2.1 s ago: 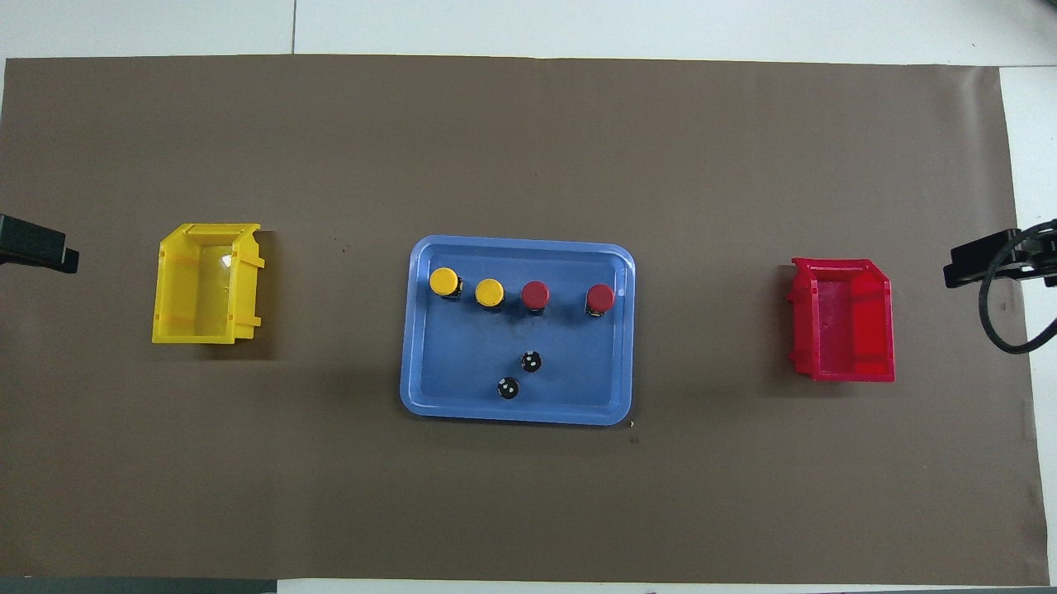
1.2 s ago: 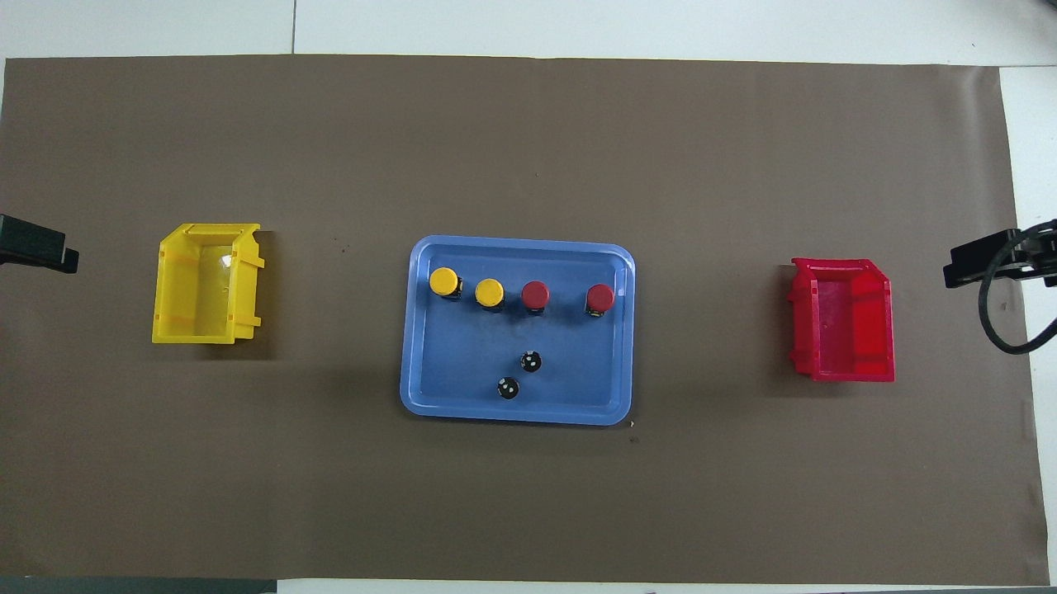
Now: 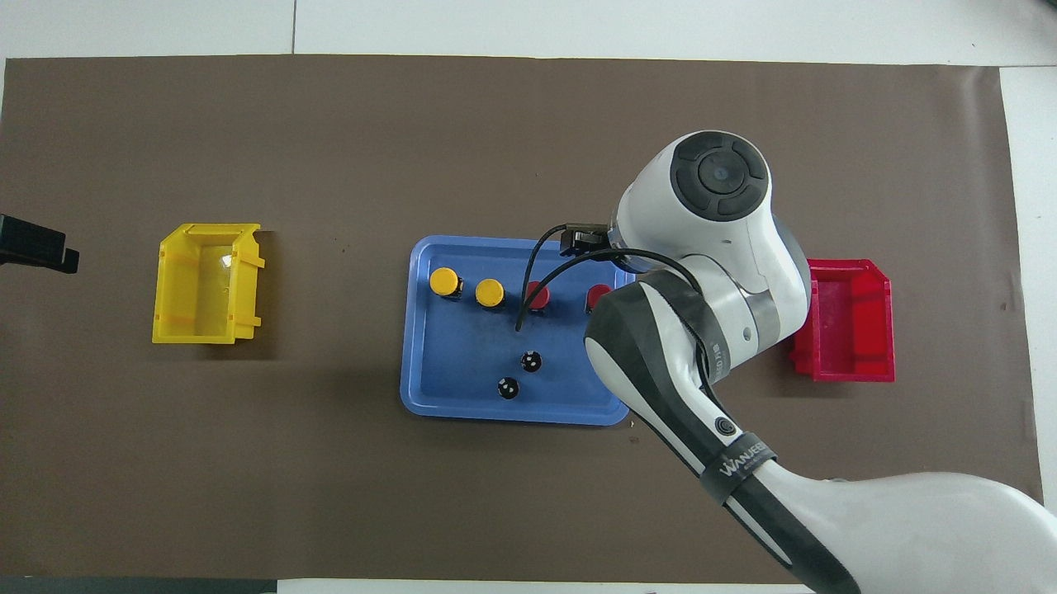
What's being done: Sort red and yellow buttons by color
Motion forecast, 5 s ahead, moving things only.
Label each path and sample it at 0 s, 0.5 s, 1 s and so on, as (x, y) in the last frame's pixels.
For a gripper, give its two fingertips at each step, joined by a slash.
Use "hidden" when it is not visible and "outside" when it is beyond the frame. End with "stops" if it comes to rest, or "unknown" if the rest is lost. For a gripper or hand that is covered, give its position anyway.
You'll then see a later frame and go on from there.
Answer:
yellow button: (444, 282) (444, 282) (444, 282) (444, 282) (444, 282) (444, 282) (444, 282) (444, 282) (444, 282) (444, 286) (360, 280)
robot's left gripper: (64, 261)/outside (64, 261)/outside (64, 261)/outside (64, 261)/outside (64, 261)/outside (65, 262)/outside (339, 256)/(262, 264) (445, 261)/(389, 270) (460, 269)/(411, 277) (452, 276)/(426, 280) (424, 277)/(394, 283)
robot's right gripper: (648, 260)/(583, 253) (627, 288)/(569, 283) (620, 294)/(572, 291) (613, 297)/(579, 294) (627, 282)/(604, 280) (835, 272)/(808, 272) (878, 318)/(854, 319) (862, 334)/(840, 336) (868, 342)/(845, 344) (864, 344)/(841, 346) (872, 344)/(833, 348)

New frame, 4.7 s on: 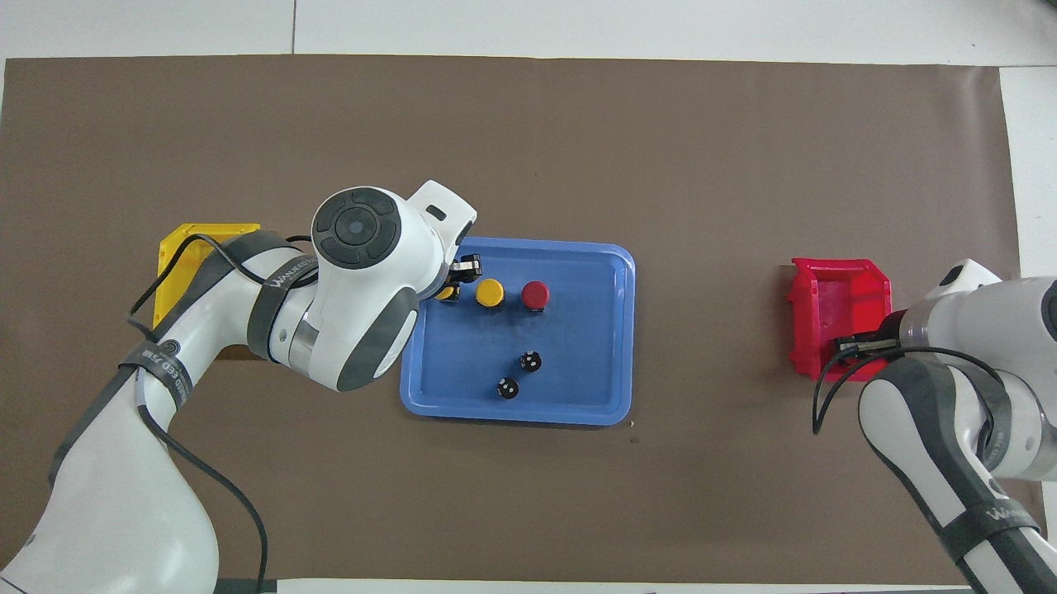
red button: (535, 297) (535, 297) (535, 297) (535, 297) (535, 297) (535, 297) (535, 297) hidden hidden (614, 252) hidden
yellow button: (444, 287) (305, 275) (202, 275) (177, 289) (191, 302) (199, 316) stops
robot's left gripper: (450, 278)/(424, 282) (349, 273)/(318, 279) (166, 249)/(135, 252) (179, 279)/(151, 281) (194, 294)/(167, 296) (202, 304)/(174, 306) (210, 304)/(177, 307) (190, 293)/(146, 296) (78, 273)/outside (76, 266)/outside (205, 239)/(118, 245)
robot's right gripper: (867, 345)/(836, 348) (874, 342)/(835, 346) (892, 325)/(847, 330) (776, 261)/(725, 260) (598, 251)/(550, 245) (564, 263)/(520, 258) (563, 280)/(520, 276) (561, 288)/(519, 284) (550, 296)/(521, 294) (593, 257)/(565, 254) (828, 251)/(795, 252)

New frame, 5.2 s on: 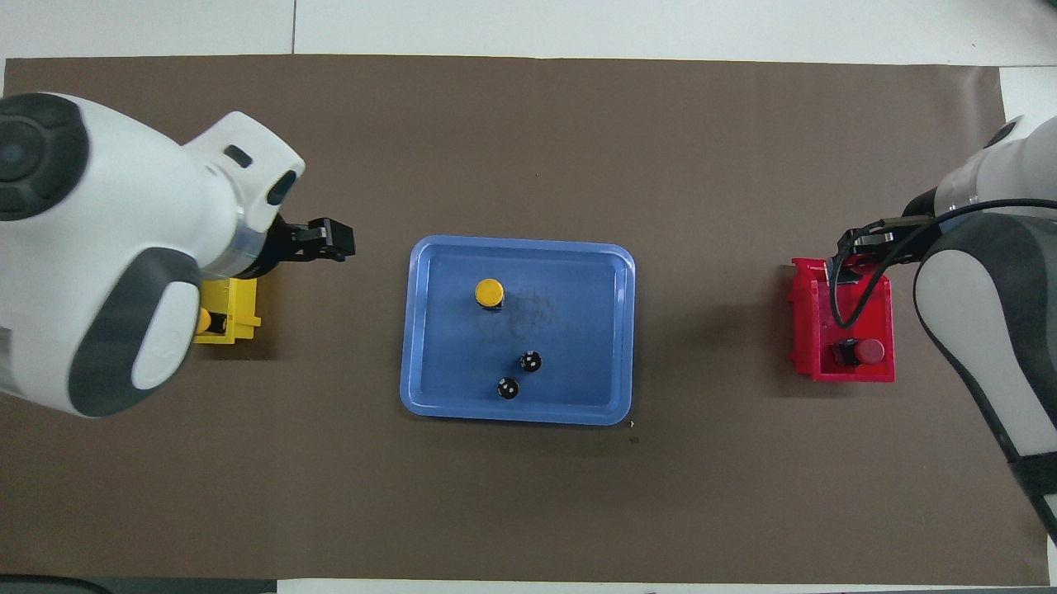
yellow button: (489, 294) (489, 294) (489, 294) (489, 294) (489, 294) (490, 292) (378, 253) (208, 213) (174, 216) (193, 243) (196, 260)
robot's left gripper: (331, 249)/(253, 259) (477, 281)/(413, 293) (498, 278)/(438, 291) (510, 281)/(457, 294) (504, 286)/(466, 295) (500, 286)/(475, 293) (393, 241)/(363, 251) (191, 195)/(160, 203) (177, 204)/(149, 211) (195, 231)/(168, 238) (198, 251)/(172, 258)
robot's right gripper: (875, 259)/(843, 261) (876, 285)/(848, 287) (868, 294)/(841, 297) (858, 301)/(831, 304) (867, 302)/(828, 306) (942, 275)/(873, 284) (1045, 267)/(963, 276) outside/(975, 285) outside/(971, 282) (1055, 265)/(961, 274) outside/(967, 273)

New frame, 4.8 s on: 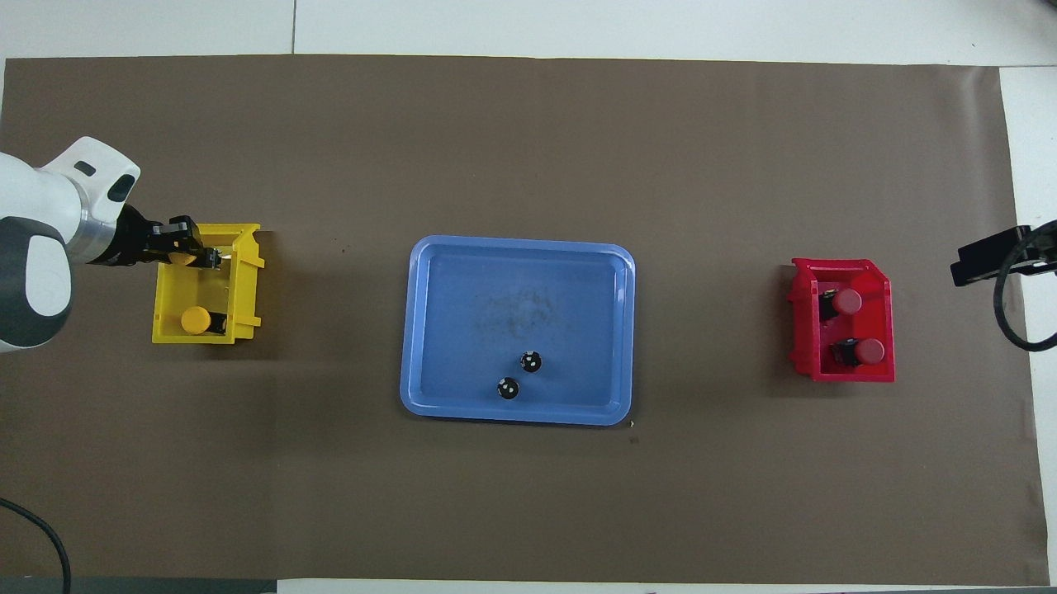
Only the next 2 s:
robot's left gripper: (193, 247)/(167, 253) (202, 254)/(176, 260) (205, 255)/(179, 262) (207, 250)/(172, 258) (164, 223)/(107, 236)

